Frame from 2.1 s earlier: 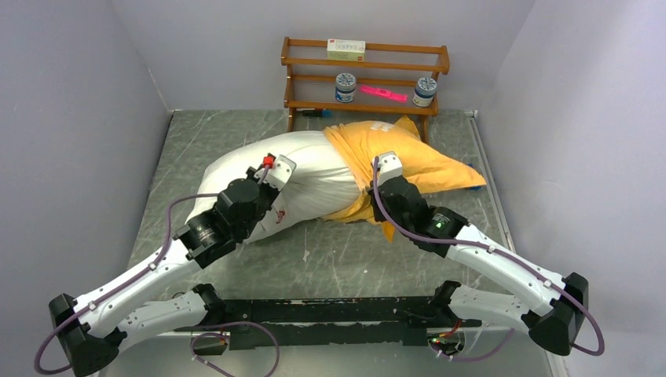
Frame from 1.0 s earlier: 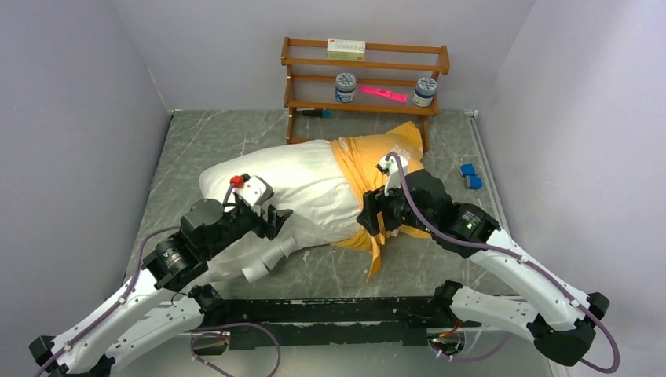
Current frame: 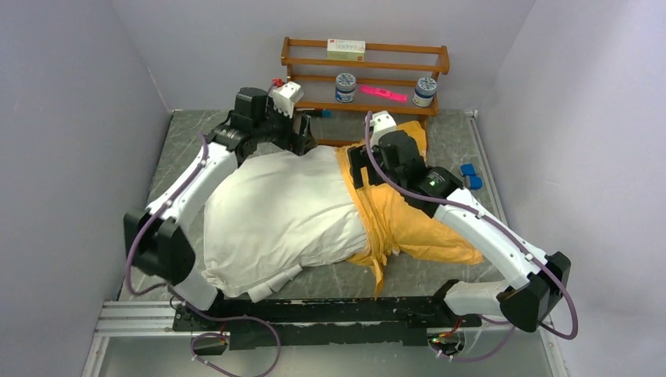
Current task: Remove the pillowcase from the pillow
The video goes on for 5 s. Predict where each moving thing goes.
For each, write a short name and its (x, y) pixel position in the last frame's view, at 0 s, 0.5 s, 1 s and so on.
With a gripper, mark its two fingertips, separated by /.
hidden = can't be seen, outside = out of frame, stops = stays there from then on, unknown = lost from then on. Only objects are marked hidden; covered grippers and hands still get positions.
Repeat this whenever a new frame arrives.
white pillow: (316, 216) (319, 225) (321, 230) (321, 232) (319, 233) (317, 231) (314, 231) (314, 232) (314, 231) (309, 215) (305, 201)
orange pillowcase: (402, 206) (403, 213) (404, 216) (402, 215) (398, 213) (394, 211) (390, 208) (392, 210) (394, 211) (394, 206) (387, 201)
robot's left gripper: (296, 132)/(318, 145) (316, 161)/(328, 172) (328, 179)/(332, 187) (326, 186)/(326, 186) (315, 178)/(315, 179) (309, 175)/(309, 175) (305, 179)/(305, 179) (306, 180)/(306, 180) (304, 178)/(304, 178) (296, 160)/(296, 160) (285, 151)/(285, 151)
robot's right gripper: (351, 170)/(379, 160) (349, 159)/(376, 151) (340, 154)/(367, 145) (353, 157)/(375, 150) (389, 145)/(389, 145) (409, 140)/(409, 140) (382, 136)/(398, 134) (323, 154)/(340, 147) (349, 153)/(349, 153) (372, 138)/(372, 138) (371, 133)/(371, 132)

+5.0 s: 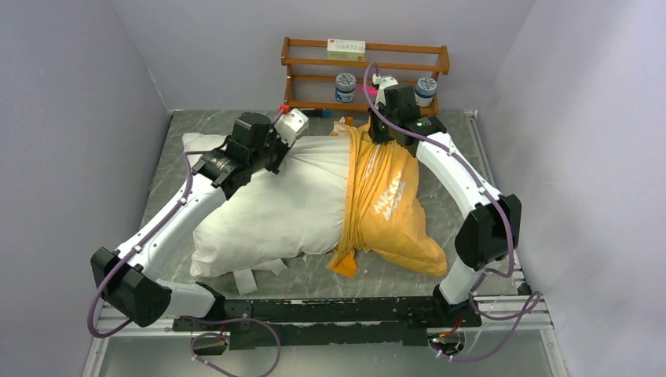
white pillow: (305, 200) (304, 196) (304, 192) (304, 192) (304, 192) (304, 191) (304, 189) (303, 187) (300, 184) (296, 181) (288, 178)
orange pillowcase: (386, 201) (386, 201) (386, 200) (386, 199) (386, 197) (385, 195) (385, 193) (384, 191) (383, 189) (383, 185) (383, 181)
robot's left gripper: (282, 151)/(282, 151) (278, 148)/(280, 149) (266, 143)/(292, 162) (280, 176)/(299, 202) (300, 197)/(313, 227) (326, 216)/(333, 250) (325, 207)/(332, 238) (324, 206)/(329, 222) (325, 207)/(326, 208) (319, 202)/(319, 202) (302, 189)/(302, 189)
robot's right gripper: (371, 133)/(371, 133) (367, 132)/(375, 131) (361, 144)/(380, 139) (360, 195)/(384, 188) (353, 230)/(376, 224) (355, 231)/(378, 226) (352, 229)/(375, 224) (353, 226)/(375, 221) (362, 215)/(377, 213) (378, 205)/(378, 205) (390, 189)/(391, 189)

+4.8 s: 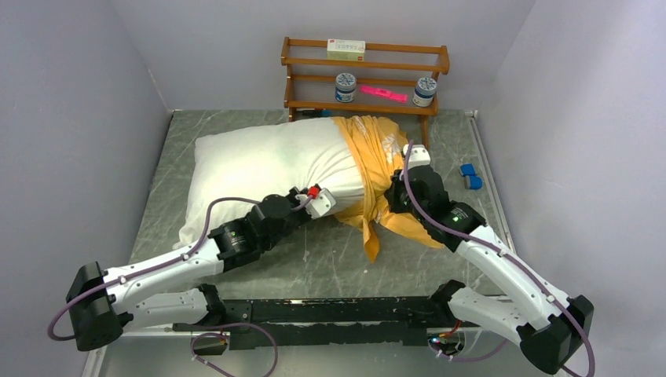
white pillow: (290, 178) (284, 178) (280, 181) (278, 181) (277, 181) (274, 179) (264, 177) (246, 184) (240, 187) stops
orange pillowcase: (384, 181) (382, 180) (376, 187) (373, 191) (370, 191) (370, 184) (370, 179) (366, 190) (366, 195) (369, 196) (372, 198)
robot's left gripper: (307, 192)/(307, 192) (293, 187)/(293, 188) (288, 191)/(288, 192) (288, 193)/(288, 193) (287, 192)/(287, 193) (281, 187)/(281, 187) (271, 185)/(272, 185) (228, 188)/(229, 188) (228, 194)/(229, 194) stops
robot's right gripper: (389, 192)/(389, 192) (388, 188)/(389, 188) (379, 198)/(399, 193) (350, 208)/(381, 197) (347, 210)/(378, 201) (369, 197)/(390, 194) (377, 193)/(384, 192) (401, 197)/(409, 196) (372, 203)/(397, 195) (350, 155)/(379, 148) (333, 152)/(356, 148)

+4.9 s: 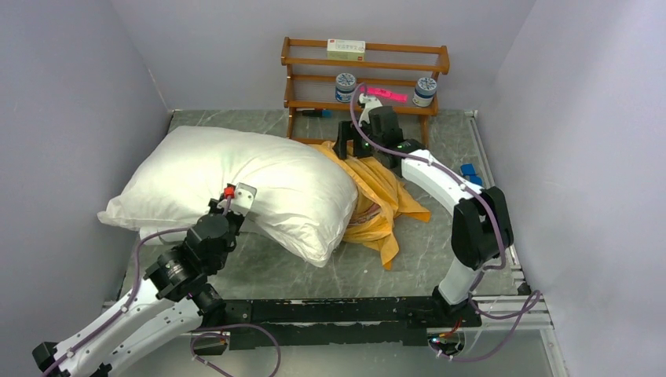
white pillow: (240, 188) (242, 197) (243, 211) (243, 213) (242, 215) (241, 216) (240, 217) (243, 216) (245, 215) (247, 212) (248, 210)
orange pillowcase: (371, 197) (375, 204) (372, 204) (373, 206) (377, 197) (380, 188) (385, 176) (397, 189) (406, 205) (413, 216) (412, 217)
robot's left gripper: (230, 197)/(230, 198) (231, 186)/(251, 196) (272, 158)/(299, 176) (303, 171)/(328, 187) (301, 196)/(316, 204) (297, 210)/(298, 210) (294, 212)/(294, 212) (291, 212)/(291, 212) (282, 206)/(283, 206) (244, 195)/(258, 196) (209, 195)/(239, 196)
robot's right gripper: (334, 149)/(358, 146) (338, 166)/(345, 164) (343, 174)/(344, 174) (346, 175)/(346, 175) (351, 173)/(351, 173) (374, 155)/(375, 155) (424, 108)/(424, 108) (463, 69)/(463, 69) (431, 146)/(431, 146) (401, 213)/(402, 213) (390, 223)/(411, 225)

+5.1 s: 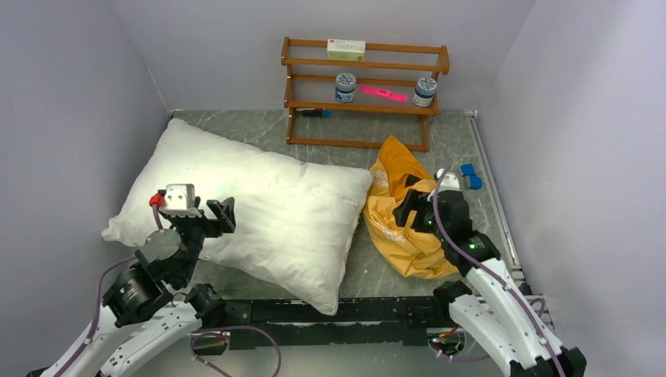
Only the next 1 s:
robot's left gripper: (201, 196)/(232, 197) (169, 201)/(204, 198) (177, 205)/(211, 201)
robot's right gripper: (395, 210)/(420, 214) (446, 186)/(480, 195) (462, 196)/(497, 207)

